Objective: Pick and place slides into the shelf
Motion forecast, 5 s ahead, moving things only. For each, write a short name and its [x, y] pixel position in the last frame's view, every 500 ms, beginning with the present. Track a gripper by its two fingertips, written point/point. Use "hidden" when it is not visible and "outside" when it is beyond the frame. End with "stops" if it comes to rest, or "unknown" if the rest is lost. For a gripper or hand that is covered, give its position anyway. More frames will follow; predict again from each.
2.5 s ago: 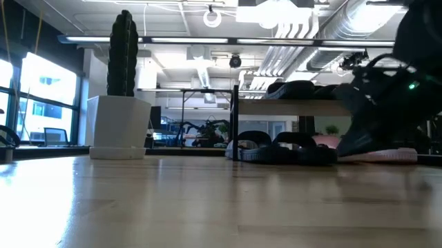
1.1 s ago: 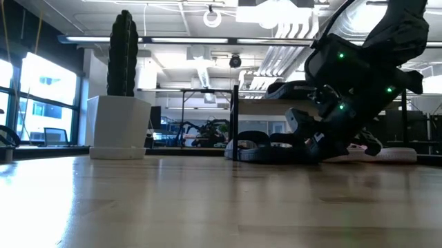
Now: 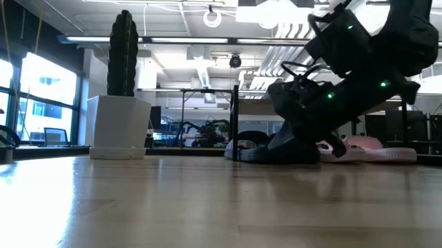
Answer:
robot's left gripper: outside outside outside outside outside outside outside [228, 7]/[228, 7] [235, 8]/[235, 8] [240, 6]/[240, 6] [240, 6]/[240, 6]
robot's right gripper: [269, 148]/[269, 148] [263, 151]/[263, 151] [256, 147]/[256, 147] [249, 125]/[249, 125] [291, 23]/[291, 23] [307, 36]/[307, 36] [313, 70]/[314, 69] [312, 82]/[313, 78] [317, 86]/[317, 83] [312, 94]/[313, 90] [312, 93]/[312, 93]

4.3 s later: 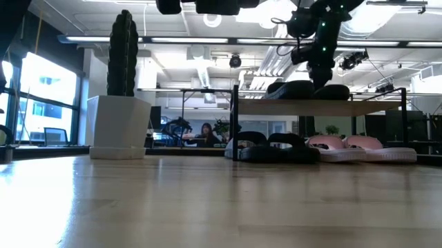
robot's right gripper: [316, 95]/[316, 91] [311, 93]/[312, 92] [314, 89]/[314, 89] [312, 86]/[312, 86] [313, 86]/[313, 86] [312, 87]/[312, 87] [312, 88]/[313, 85] [313, 88]/[314, 86] [314, 88]/[316, 86] [313, 89]/[315, 87] [316, 85]/[317, 83]

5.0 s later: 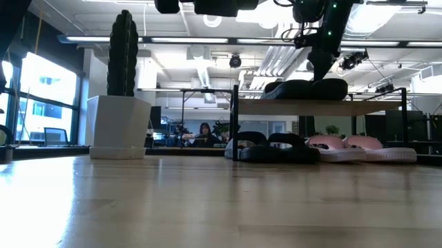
robot's left gripper: [236, 9]/[236, 9] [236, 8]/[236, 8] [236, 9]/[236, 9] [237, 8]/[237, 8] [237, 8]/[237, 8] [237, 8]/[236, 8] [237, 8]/[237, 8] outside outside outside outside
robot's right gripper: [316, 85]/[317, 83] [315, 84]/[317, 82] [325, 60]/[328, 62] [343, 61]/[343, 61] [340, 81]/[340, 81] [340, 83]/[340, 83] [338, 74]/[338, 74] outside outside outside outside

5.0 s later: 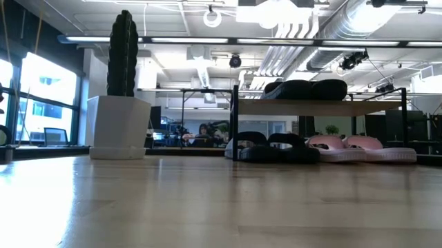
robot's left gripper: outside outside outside outside [113, 12]/[113, 12] [118, 51]/[118, 51] [120, 57]/[120, 57] stops
robot's right gripper: outside outside outside outside [350, 15]/[350, 15] [344, 59]/[344, 59] [342, 75]/[342, 75] stops

